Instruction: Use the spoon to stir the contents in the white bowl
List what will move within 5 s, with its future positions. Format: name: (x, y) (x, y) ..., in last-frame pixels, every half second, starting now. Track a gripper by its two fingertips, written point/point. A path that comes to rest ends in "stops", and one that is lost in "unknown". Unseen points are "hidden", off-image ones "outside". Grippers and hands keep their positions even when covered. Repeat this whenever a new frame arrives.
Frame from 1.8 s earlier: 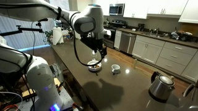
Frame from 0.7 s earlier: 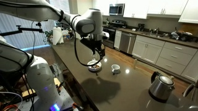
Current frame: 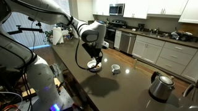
gripper: (97, 64)/(92, 58) (97, 66)/(94, 59) (97, 67)/(94, 60) (97, 68)/(94, 60) (96, 69)/(93, 61) (95, 72)/(93, 64) (96, 71)/(94, 63) (96, 69)/(94, 63) (96, 69)/(94, 64) (98, 71)/(97, 63) (98, 71)/(96, 63)

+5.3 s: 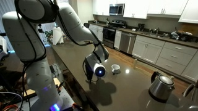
metal spoon: hidden hidden hidden hidden hidden hidden hidden (94, 65) (93, 63) (91, 62) (90, 61)
gripper: (97, 72)/(95, 64) (95, 73)/(94, 65) (95, 71)/(94, 66) (94, 68)/(94, 66) (94, 68)/(94, 67) (96, 66)/(95, 66) (94, 64)/(94, 64) (94, 63)/(94, 63) (94, 62)/(94, 62) (91, 59)/(91, 59) (90, 58)/(90, 58)

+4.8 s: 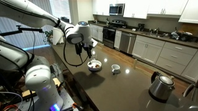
metal spoon: (90, 61) (91, 61) (91, 61) (92, 63) (91, 63) (91, 61) (94, 59) (97, 58) (101, 58) (102, 60) (101, 62)
white bowl with food: (94, 66) (94, 66) (94, 66) (94, 66) (94, 66) (93, 65) (93, 65) (95, 64) (97, 63) (99, 63) (100, 64)
gripper: (90, 58)/(90, 58) (90, 58)/(90, 57) (90, 58)/(90, 58) (91, 60)/(91, 60) (90, 59)/(90, 59) (90, 57)/(90, 57) (92, 55)/(92, 55) (96, 54)/(96, 54) (99, 55)/(99, 54) (101, 56)/(101, 56) (100, 59)/(100, 59)

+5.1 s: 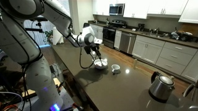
metal spoon: (101, 62) (100, 63) (98, 64) (96, 64) (95, 64) (95, 63) (95, 63) (96, 62) (97, 62) (98, 63) (100, 65)
gripper: (100, 59)/(100, 59) (99, 60)/(99, 60) (95, 62)/(95, 62) (92, 64)/(92, 64) (91, 63)/(91, 63) (91, 61)/(90, 61) (91, 60)/(90, 60) (92, 59)/(92, 58) (93, 59)/(93, 58) (95, 60)/(94, 59) (98, 62)/(98, 61)

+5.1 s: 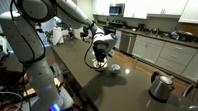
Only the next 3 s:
gripper: (98, 62)/(98, 61) (101, 64)/(101, 64) (103, 65)/(102, 64) (103, 65)/(102, 64) (104, 65)/(103, 63) (106, 66)/(106, 63) (110, 67)/(109, 62)

